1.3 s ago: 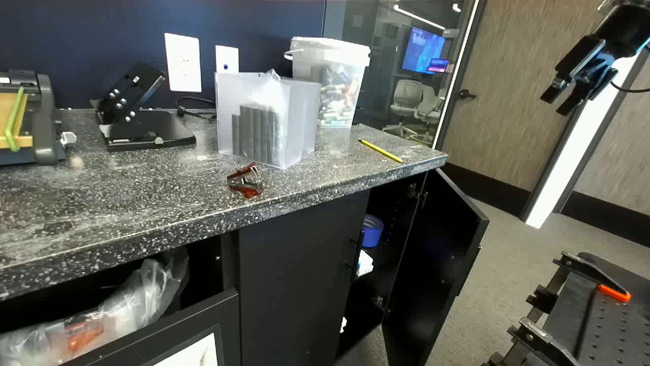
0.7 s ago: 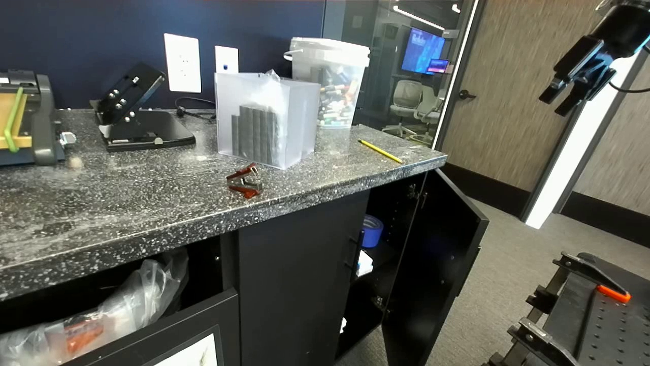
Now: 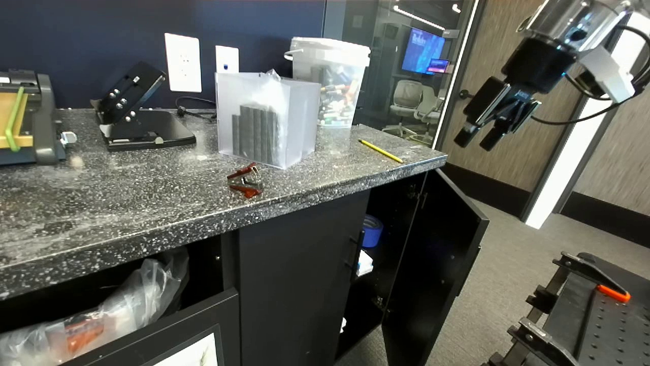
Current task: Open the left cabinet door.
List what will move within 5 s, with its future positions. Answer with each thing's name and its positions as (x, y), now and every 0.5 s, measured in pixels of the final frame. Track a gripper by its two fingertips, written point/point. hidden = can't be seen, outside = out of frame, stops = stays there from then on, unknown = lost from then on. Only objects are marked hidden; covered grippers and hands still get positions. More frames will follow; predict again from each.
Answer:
black cabinet door: (297, 289) (297, 289) (297, 289) (297, 289) (297, 289) (297, 289) (297, 289) (298, 290) (307, 298) (315, 306) (321, 311)
gripper: (484, 147)/(461, 144) (447, 207)/(417, 212) (413, 258)/(379, 271) (403, 267)/(369, 279) (392, 259)/(358, 268) (377, 250)/(343, 257) (367, 254)/(341, 261) (358, 256)/(351, 257) (363, 264)/(357, 265) (379, 289)/(373, 291) (388, 325)/(382, 328)

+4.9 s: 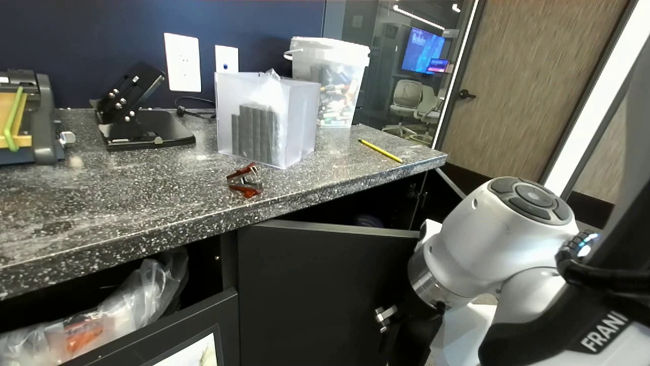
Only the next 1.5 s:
gripper: (389, 322)/(383, 326) (388, 327)/(381, 331) (394, 342)/outside (401, 341)/outside

